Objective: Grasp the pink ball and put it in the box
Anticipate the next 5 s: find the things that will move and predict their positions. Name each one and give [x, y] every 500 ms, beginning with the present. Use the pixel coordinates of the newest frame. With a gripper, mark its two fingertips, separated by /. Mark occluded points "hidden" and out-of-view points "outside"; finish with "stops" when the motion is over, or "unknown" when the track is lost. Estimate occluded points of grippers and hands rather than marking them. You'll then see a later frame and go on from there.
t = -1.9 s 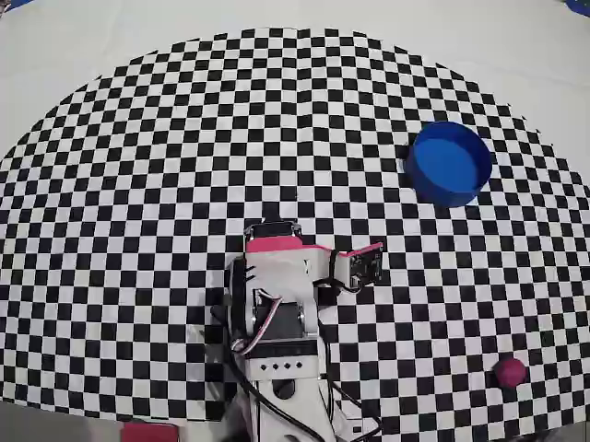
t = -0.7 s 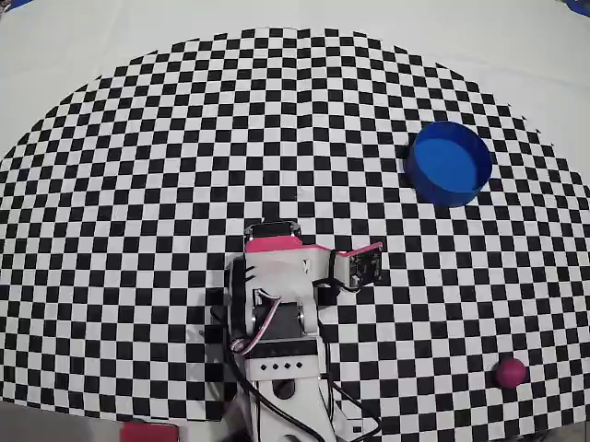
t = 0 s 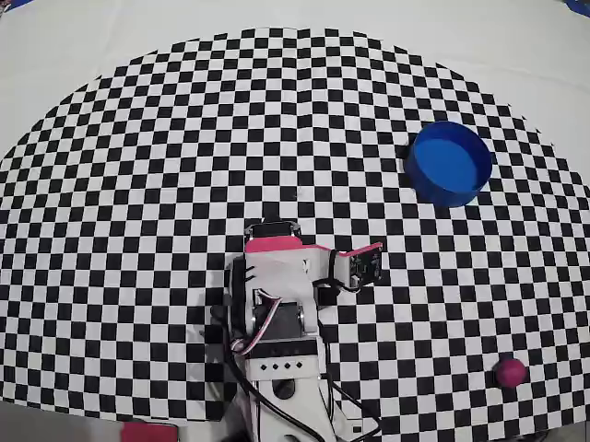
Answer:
gripper: [278, 196]/[278, 196] [278, 196]/[278, 196] [277, 194]/[277, 193] [276, 147]/[265, 129] [285, 126]/[244, 121] [290, 117]/[247, 120] [301, 116]/[259, 119] [353, 120]/[311, 114] [412, 136]/[371, 122] [458, 161]/[420, 140] [508, 204]/[477, 175]

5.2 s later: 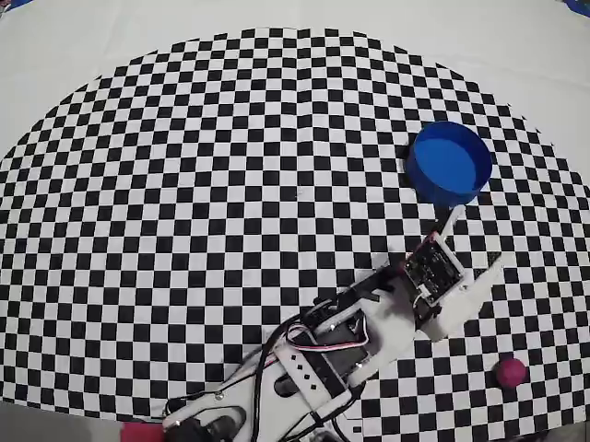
gripper: [529, 229]/[500, 196] [560, 285]/[541, 247] [572, 324]/[559, 283] [575, 344]/[566, 302] [574, 351]/[566, 310] [570, 356]/[562, 316] [566, 365]/[559, 327] [566, 368]/[559, 331] [567, 372]/[562, 336] [568, 373]/[563, 338] [575, 375]/[571, 341]

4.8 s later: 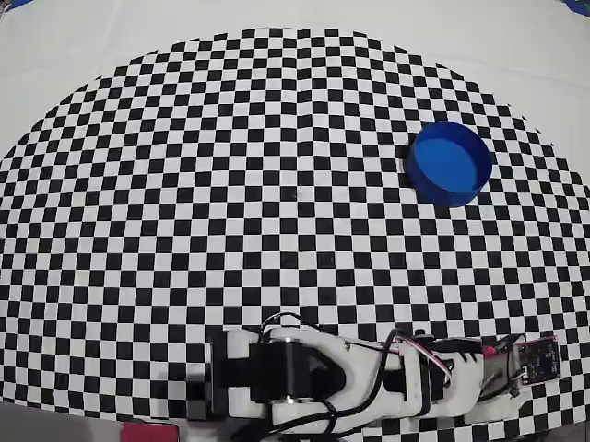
gripper: [573, 374]/[568, 340] [576, 375]/[571, 342] [581, 374]/[577, 341] [581, 374]/[577, 342] [578, 376]/[574, 344] [575, 372]/[570, 341] [570, 376]/[566, 345] [567, 379]/[562, 348] stops

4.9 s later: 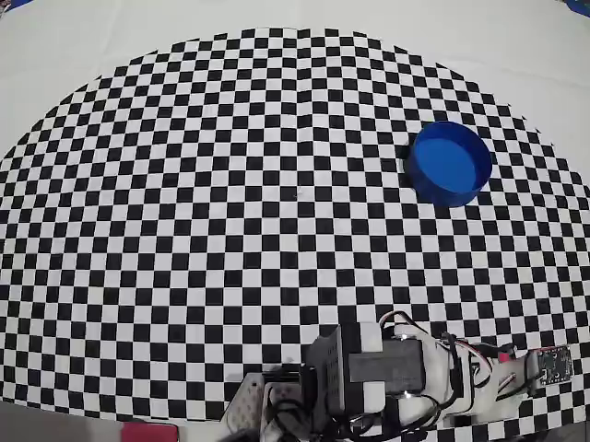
pink ball: hidden hidden hidden hidden hidden hidden hidden [555, 374] [557, 366] [555, 343] [544, 299]
gripper: [565, 381]/[561, 351] [564, 382]/[559, 351] [564, 379]/[559, 349] [563, 377]/[558, 347] [561, 378]/[559, 364] [567, 376]/[565, 362] [584, 368]/[582, 353] outside outside outside outside/[588, 264]

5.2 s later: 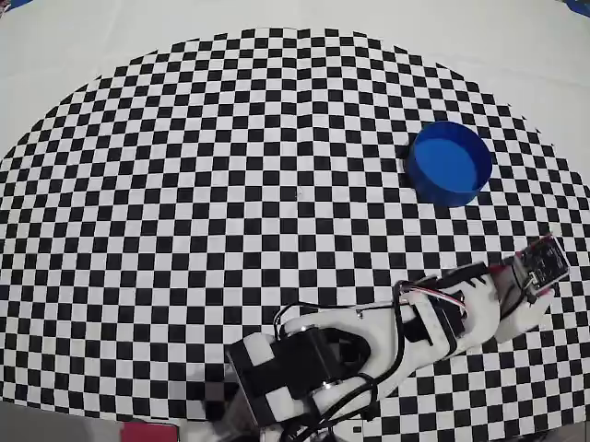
pink ball: [538, 283] [520, 247] [496, 215] [478, 195] hidden hidden hidden hidden hidden hidden hidden
gripper: [586, 258]/[578, 243] [562, 215]/[551, 202] [535, 179]/[522, 168] [514, 160]/[500, 149] [494, 143]/[478, 134] [481, 134]/[465, 125] [476, 134]/[460, 126] [480, 121]/[464, 113] [484, 121]/[469, 113] [487, 121]/[472, 113] [489, 119]/[474, 111]

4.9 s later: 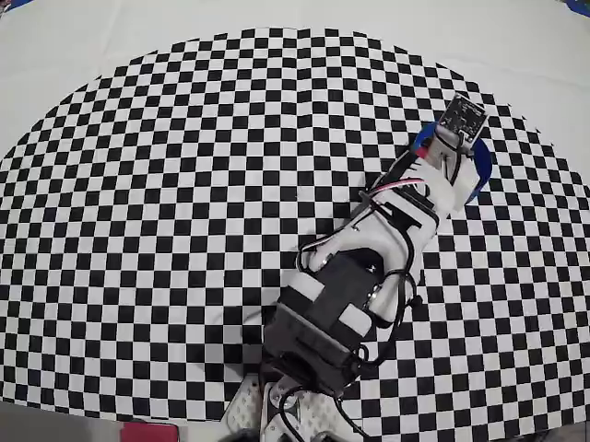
gripper: [488, 120]/[473, 112] [489, 119]/[474, 112] [491, 116]/[477, 109] [498, 117]/[484, 109] [503, 112]/[490, 104] [502, 112]/[489, 105] [502, 112]/[485, 103] [498, 110]/[475, 97] [450, 40]/[449, 38] [345, 71]/[345, 70] [291, 132]/[291, 132]

